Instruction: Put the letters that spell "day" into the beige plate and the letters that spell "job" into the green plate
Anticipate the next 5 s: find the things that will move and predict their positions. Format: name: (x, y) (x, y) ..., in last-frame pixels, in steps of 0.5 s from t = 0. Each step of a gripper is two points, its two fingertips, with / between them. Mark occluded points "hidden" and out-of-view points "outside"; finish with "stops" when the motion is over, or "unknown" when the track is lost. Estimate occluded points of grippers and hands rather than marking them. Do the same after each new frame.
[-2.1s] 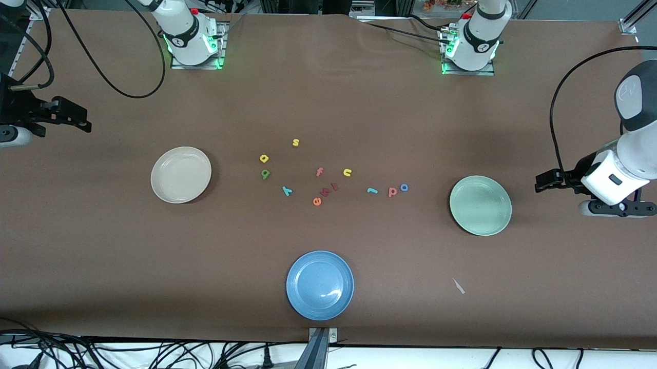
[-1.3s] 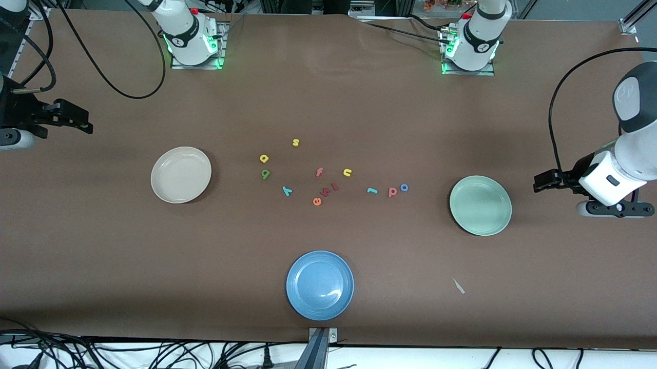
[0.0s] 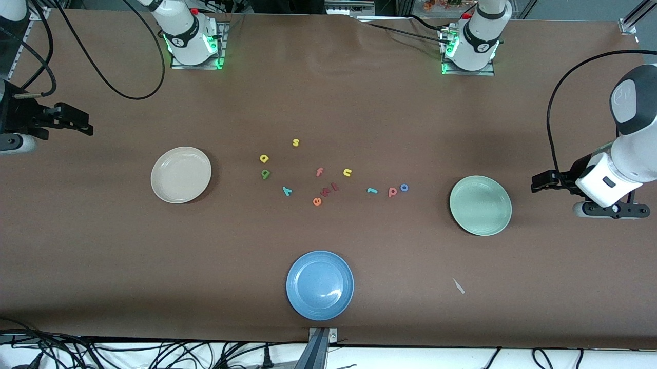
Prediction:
robot's left gripper: (534, 188)/(571, 189) (534, 188)/(570, 189) (528, 188)/(564, 190) (527, 188)/(563, 190) (528, 186)/(564, 188) (525, 187)/(561, 189) (525, 187)/(562, 189) (525, 187)/(562, 189) (498, 187)/(533, 187) (435, 189)/(465, 183) (403, 192)/(429, 185)

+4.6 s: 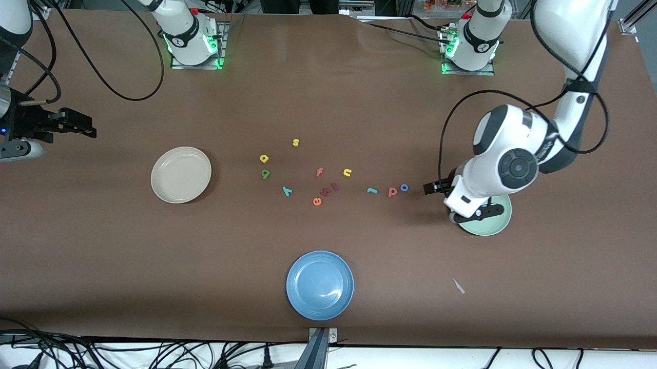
robot's left gripper: (430, 189)/(459, 182) (401, 192)/(426, 184) (396, 189)/(420, 182) (398, 189)/(411, 186) (400, 190)/(410, 187) (402, 189)/(409, 187) (410, 192)/(417, 190) (476, 200)/(484, 199) (490, 202)/(498, 202) (468, 207)/(495, 204) (419, 199)/(445, 187)
robot's right gripper: (54, 139)/(94, 134) (54, 139)/(94, 135) (55, 139)/(95, 135) (55, 139)/(95, 135) (62, 141)/(100, 136) (107, 151)/(143, 149) (173, 156)/(208, 157) (203, 161)/(236, 162) (226, 156)/(256, 156) (243, 148)/(270, 148) (246, 153)/(272, 153)

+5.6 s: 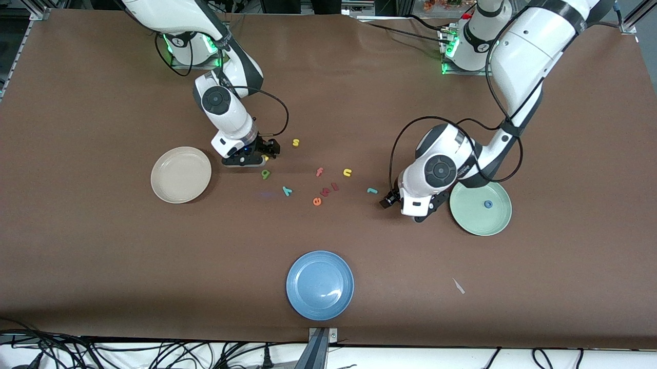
yellow letter d: (264, 158) (264, 158) (264, 158) (264, 158) hidden hidden (178, 178) hidden (171, 171) stops
robot's left gripper: (386, 199)/(405, 182) (388, 200)/(403, 186) (394, 196)/(398, 192) (411, 203)/(413, 202) (466, 199)/(468, 198) (473, 196)/(485, 194) (439, 196)/(466, 187) (381, 191)/(404, 177) (368, 198)/(385, 181) (368, 201)/(380, 184) (368, 198)/(376, 186)
robot's right gripper: (250, 157)/(273, 157) (253, 158)/(272, 157) (257, 159)/(268, 158) (259, 159)/(267, 159) (240, 163)/(249, 162) (178, 173)/(187, 171) (171, 173)/(190, 169) (222, 176)/(241, 174) (253, 176)/(272, 177) (255, 177)/(273, 178) (259, 177)/(271, 178)

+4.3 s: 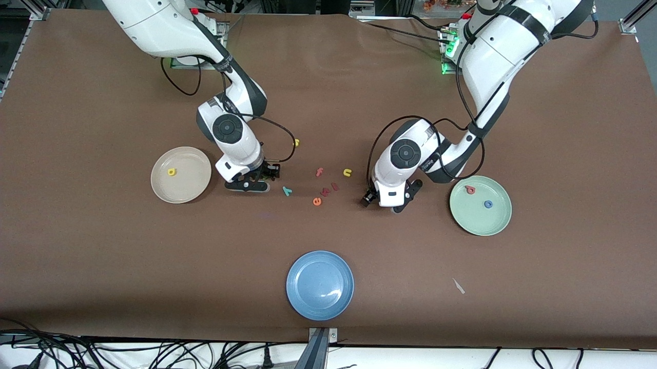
robot's left gripper: (367, 200)/(381, 183) (369, 200)/(379, 185) (370, 196)/(375, 190) (386, 201)/(388, 200) (446, 198)/(448, 197) (476, 205)/(479, 204) (468, 216)/(480, 212) (482, 215)/(511, 210) (508, 206)/(542, 209) (534, 198)/(567, 201) (528, 204)/(562, 208)
robot's right gripper: (254, 177)/(273, 179) (255, 177)/(272, 178) (262, 177)/(269, 178) (243, 178)/(251, 178) (180, 179)/(188, 178) (173, 177)/(199, 173) (231, 177)/(259, 176) (260, 188)/(287, 185) (271, 190)/(297, 184) stops

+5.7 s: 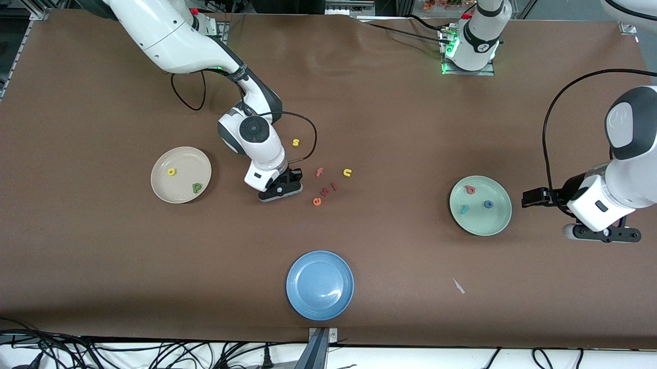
robot's right gripper: (283, 191)/(290, 189) (278, 194)/(282, 193) (226, 195)/(230, 193) (168, 165)/(173, 164) (147, 164)/(172, 157) (122, 163)/(155, 157) (89, 146)/(127, 141) (69, 127)/(110, 122) (65, 126)/(105, 122) stops

